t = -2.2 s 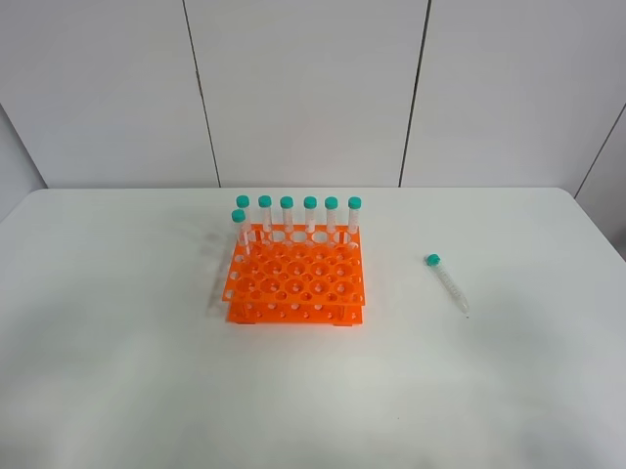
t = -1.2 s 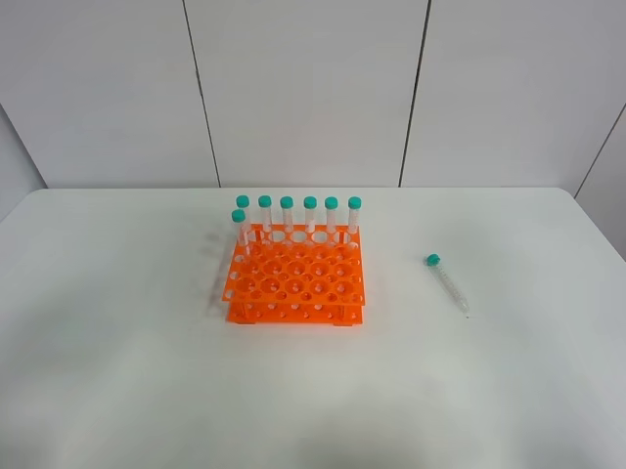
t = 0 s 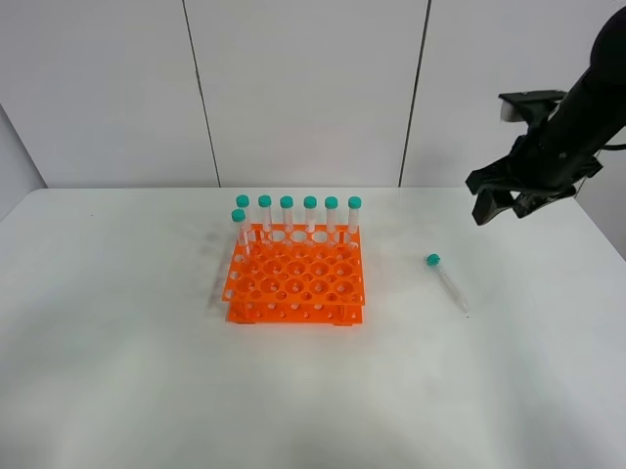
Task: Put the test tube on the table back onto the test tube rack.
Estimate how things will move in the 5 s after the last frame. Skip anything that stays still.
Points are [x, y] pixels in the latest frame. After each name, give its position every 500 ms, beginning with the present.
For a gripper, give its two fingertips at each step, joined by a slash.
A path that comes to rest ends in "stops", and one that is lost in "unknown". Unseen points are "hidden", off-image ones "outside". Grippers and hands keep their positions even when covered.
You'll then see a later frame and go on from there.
clear test tube with teal cap: [448, 282] [448, 282] [448, 282] [448, 282] [448, 282] [448, 282] [447, 283] [445, 272] [430, 228] [387, 195] [403, 185]
right gripper: [477, 222]/[519, 214] [455, 264]/[491, 256] [448, 288]/[481, 281] [442, 298]/[475, 290] [433, 301]/[465, 293] [437, 305]/[468, 296] [443, 305]/[466, 298] [450, 294]/[463, 289] [439, 257]/[451, 250] [399, 225]/[406, 214] [404, 215]/[416, 200]

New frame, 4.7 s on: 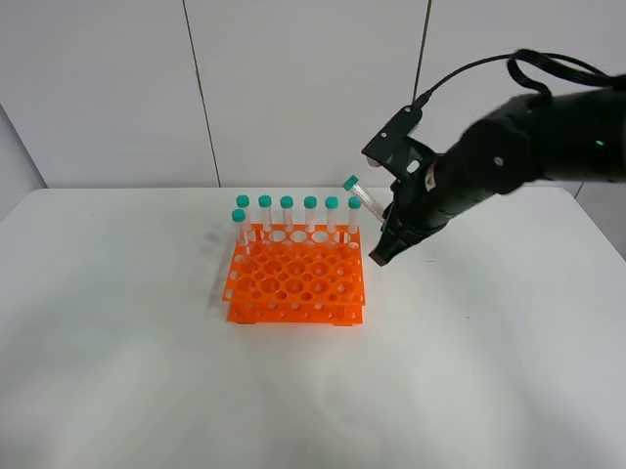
clear test tube with teal cap: [372, 204] [423, 174] [384, 232] [388, 261] [422, 271] [449, 280] [448, 282] [447, 286] stops
left gripper: outside outside outside outside outside [23, 398]/[0, 467] [38, 337]/[0, 467] [152, 295]/[118, 467] [309, 186]/[338, 347] [386, 139]/[458, 268] [432, 156]/[498, 266]
right gripper: [383, 230]/[385, 214] [417, 208]/[436, 192] [375, 275]/[397, 250] [375, 309]/[400, 279] [402, 320]/[431, 289] [424, 329]/[456, 297] stops

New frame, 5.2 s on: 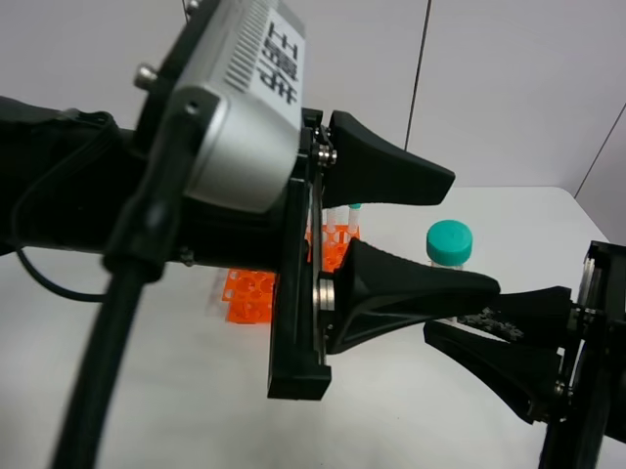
clear test tube with teal cap: [446, 285] [447, 283] [449, 280] [451, 273] [459, 244] [429, 233] [419, 232] [401, 212] [363, 183] [350, 177] [347, 189]
left gripper: [452, 184]/[497, 289] [487, 218]/[514, 289] [494, 211]/[518, 271] [498, 204]/[517, 245] [512, 165]/[535, 204] [494, 154]/[516, 190] [487, 152]/[509, 185] [458, 132]/[478, 160] [405, 104]/[423, 126] [388, 100]/[405, 120] [386, 116]/[402, 135]
right gripper: [424, 331]/[455, 300] [424, 330]/[456, 299] [424, 328]/[456, 297] [424, 324]/[458, 293] [427, 301]/[461, 271] [382, 290]/[409, 258] [363, 298]/[402, 268] [430, 336]/[456, 305] [548, 286]/[561, 264] [577, 305]/[582, 274] [589, 324]/[587, 286]

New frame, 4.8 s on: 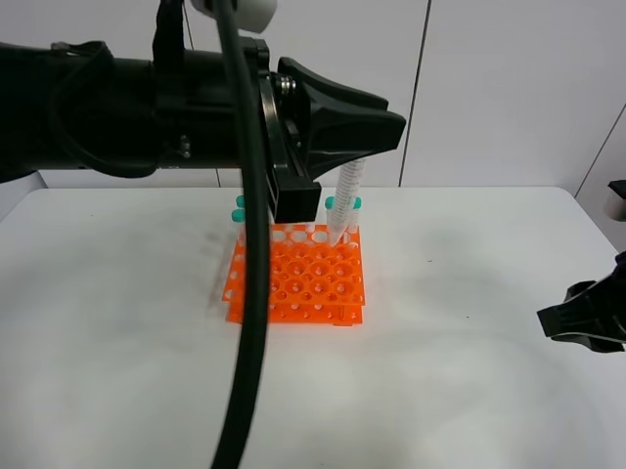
clear test tube with teal cap: [349, 180] [347, 195] [348, 196] [349, 197] [349, 197] [349, 197] [339, 190] [311, 176] [265, 159] [255, 164] [256, 177]
left gripper: [387, 105]/[404, 125] [385, 123]/[401, 142] [386, 123]/[403, 143] [387, 125]/[405, 144] [387, 125]/[405, 144] [387, 125]/[405, 144] [378, 121]/[395, 140] [342, 111]/[359, 127] [282, 96]/[301, 105] [264, 109]/[282, 114] [259, 131]/[275, 133]
right gripper: [552, 335]/[568, 290] [613, 317]/[600, 283] outside outside outside outside outside outside outside outside outside

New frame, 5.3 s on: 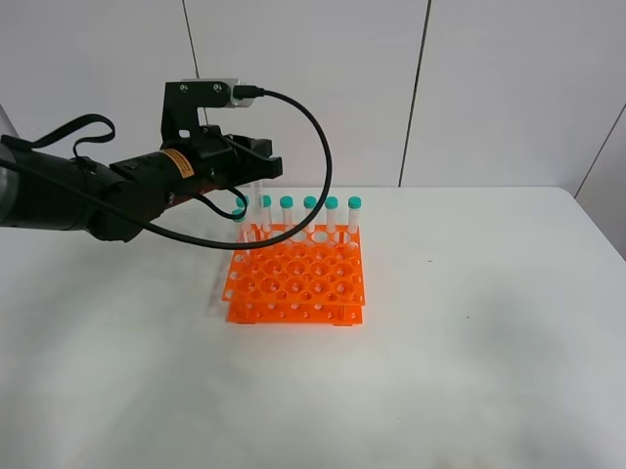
clear test tube with teal cap: [257, 186] [262, 194] [262, 200] [262, 211] [260, 218] [261, 224] stops
left gripper: [255, 145]/[270, 146] [255, 146]/[270, 147] [255, 150]/[271, 153] [257, 163]/[273, 166] [256, 172]/[272, 175] [257, 178]/[272, 181] [255, 176]/[271, 179] [253, 175]/[269, 178] [253, 178]/[269, 180] stops

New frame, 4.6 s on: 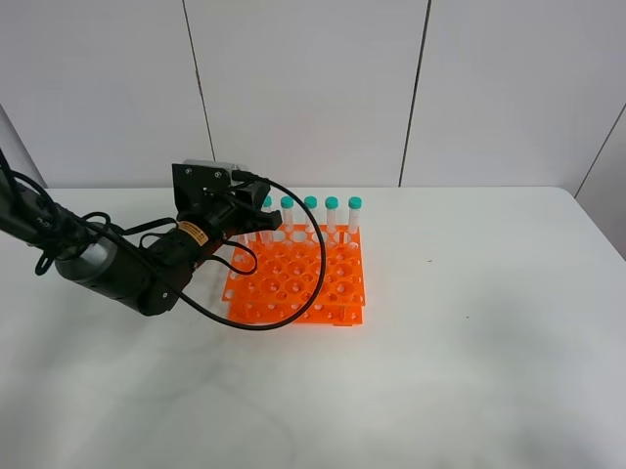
clear test tube with teal cap: [257, 226] [258, 228] [259, 230] [259, 231] [261, 233] [263, 237] [263, 239] [263, 239] [263, 240] [263, 243] [264, 249]
left gripper: [253, 181]/[269, 183] [254, 184]/[269, 186] [254, 187]/[270, 189] [254, 188]/[270, 191] [258, 192]/[273, 194] [260, 196]/[276, 199] [261, 198]/[277, 202] [256, 197]/[278, 201] [253, 197]/[277, 201] [250, 203]/[277, 206] [249, 215]/[278, 218]

